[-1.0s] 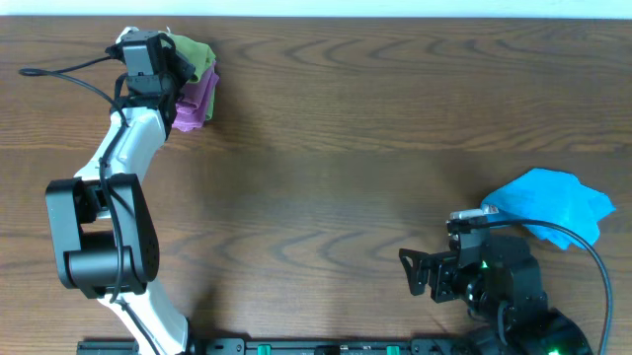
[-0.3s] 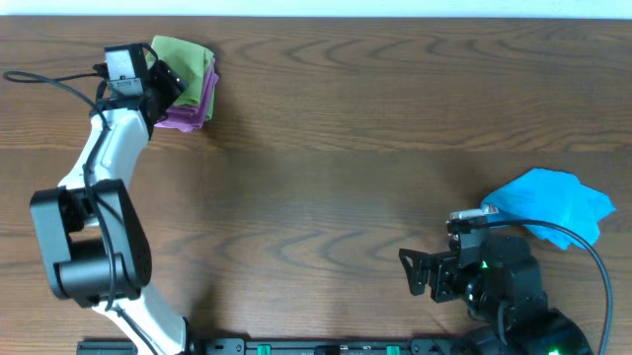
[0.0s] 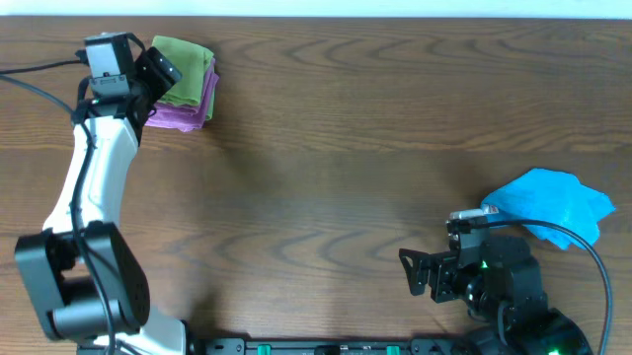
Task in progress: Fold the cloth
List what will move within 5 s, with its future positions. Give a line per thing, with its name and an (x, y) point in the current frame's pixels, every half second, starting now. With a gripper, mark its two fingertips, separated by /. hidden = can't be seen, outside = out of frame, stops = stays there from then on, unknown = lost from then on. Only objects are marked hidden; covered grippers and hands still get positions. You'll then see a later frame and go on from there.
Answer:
robot's left gripper: (131, 92)/(165, 62) (126, 137)/(168, 109) (114, 209)/(166, 182) (131, 236)/(182, 219) (165, 247)/(213, 243) (169, 254)/(215, 252) stops
robot's right gripper: (401, 252)/(447, 245) (401, 252)/(447, 245) (401, 252)/(447, 245) (401, 253)/(447, 245) (401, 252)/(447, 245) (401, 252)/(447, 245) (402, 255)/(448, 247) (421, 238)/(472, 233) (441, 242)/(494, 237) (437, 247)/(488, 242) (437, 247)/(487, 242)

